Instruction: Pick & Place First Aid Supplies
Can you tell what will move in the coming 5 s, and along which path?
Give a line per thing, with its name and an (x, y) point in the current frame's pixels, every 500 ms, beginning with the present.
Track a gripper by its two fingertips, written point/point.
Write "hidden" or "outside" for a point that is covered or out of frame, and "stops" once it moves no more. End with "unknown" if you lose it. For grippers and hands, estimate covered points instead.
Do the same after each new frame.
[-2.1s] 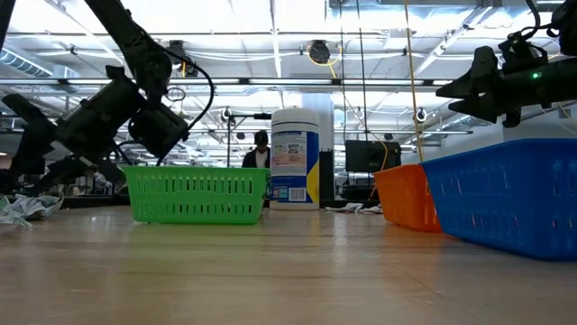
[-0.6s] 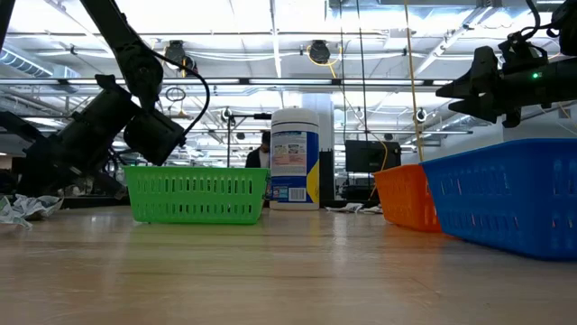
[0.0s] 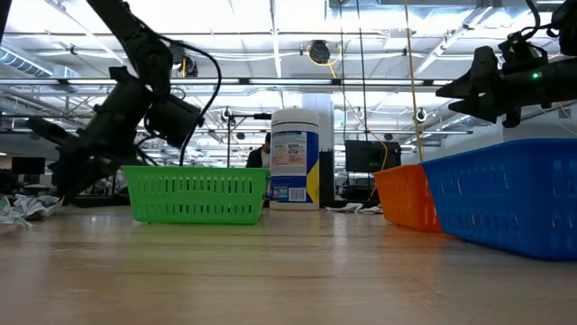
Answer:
small sealed packet: (54, 205) (97, 174) (138, 156) (171, 151) (201, 161) hidden hidden hidden hidden hidden hidden
robot's left gripper: (52, 203)/(52, 203) (95, 171)/(95, 171) (132, 151)/(132, 151) (165, 147)/(165, 147) (198, 166)/(198, 166) (206, 183)/(206, 183) (209, 184)/(211, 183) (200, 167)/(209, 165) (182, 148)/(195, 146) (128, 148)/(150, 145) (71, 152)/(94, 149)

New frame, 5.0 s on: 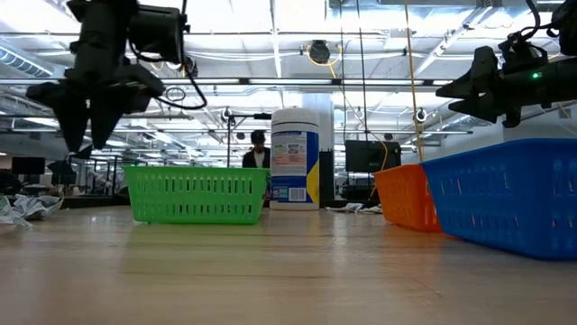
crumpled white packet: (27, 205) (27, 205) (27, 205) (33, 206) (41, 203) (51, 188) (61, 160) (117, 150) (171, 162) (204, 169) hidden
robot's left gripper: (71, 152)/(94, 149) (22, 175)/(46, 177) outside/(27, 197) (19, 199)/(31, 200) (23, 201)/(23, 201) (33, 175)/(33, 175) (24, 147)/(24, 147) (122, 141)/(122, 141) (192, 145)/(192, 145) (202, 176)/(202, 176) (207, 178)/(209, 177)

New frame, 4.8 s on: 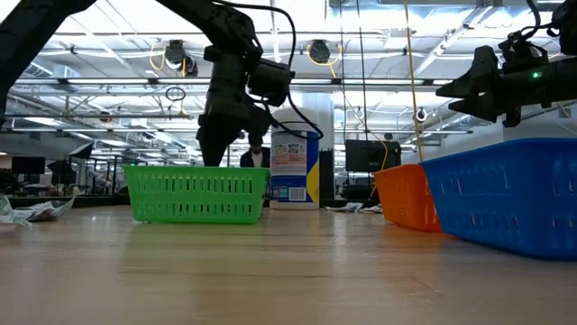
robot's left gripper: (208, 177)/(208, 177) (201, 175)/(208, 172) (195, 150)/(212, 147) (153, 145)/(177, 145) (96, 140)/(124, 141) (71, 150)/(107, 149) (36, 191)/(74, 194) (34, 208)/(70, 208) (36, 205)/(78, 207) (59, 208)/(100, 206) (61, 213)/(76, 212)

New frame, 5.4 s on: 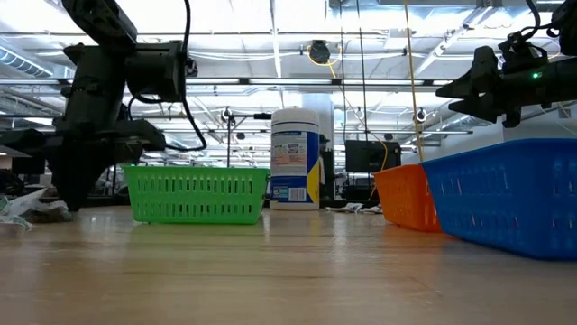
white gauze packet: (39, 205) (46, 171) (69, 153) (143, 141) (198, 150) hidden hidden hidden hidden hidden hidden
white printed packet: (49, 213) (73, 213) (86, 213) (87, 213) (87, 213) (87, 213) (87, 213) (87, 213) (87, 213) (87, 213) (80, 213)
robot's left gripper: (68, 210)/(69, 209) (75, 169)/(75, 169) (56, 156)/(56, 156) (148, 143)/(148, 143) (204, 141)/(204, 141) (218, 169)/(219, 169) (210, 162)/(219, 159) (169, 152)/(191, 148) (113, 158)/(143, 152) (77, 197)/(101, 197) (73, 217)/(87, 219)

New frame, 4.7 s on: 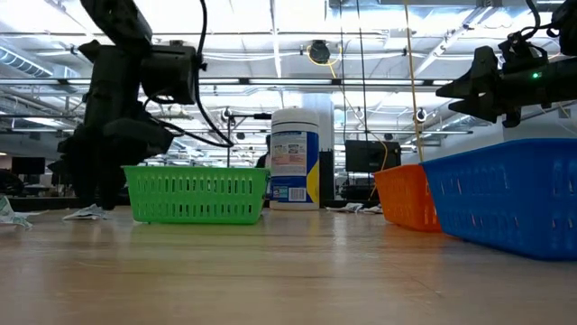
white printed packet: (87, 213) (76, 213) (114, 190) (151, 166) (189, 143) (207, 153) hidden hidden hidden hidden hidden
robot's left gripper: (81, 210)/(102, 210) (74, 218)/(83, 219) (73, 197)/(74, 197) (102, 151)/(102, 151) (186, 146)/(186, 146) (210, 172)/(211, 172) (212, 174)/(215, 173) (200, 168)/(213, 166) (170, 149)/(185, 141) (75, 154)/(79, 145) (15, 174)/(7, 171)

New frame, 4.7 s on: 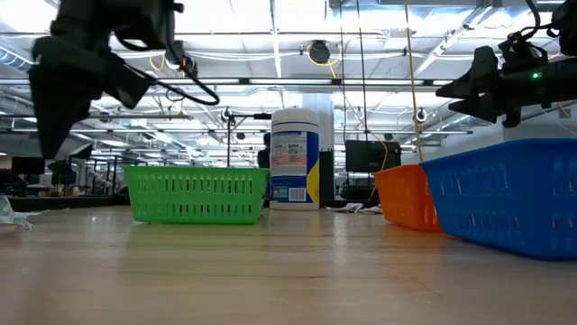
flat white packet: (18, 216) (18, 216) (15, 218) (22, 214) (25, 185) (102, 162) (174, 145) (208, 149) hidden hidden hidden
robot's left gripper: (43, 157)/(41, 149) (8, 190)/outside (23, 222)/(9, 225) (7, 226)/(6, 226) (21, 187)/(21, 187) (60, 158)/(60, 158) (181, 145)/(181, 145) (211, 170)/(211, 170) (211, 175)/(219, 176) (195, 150)/(218, 144) (131, 153)/(145, 144)

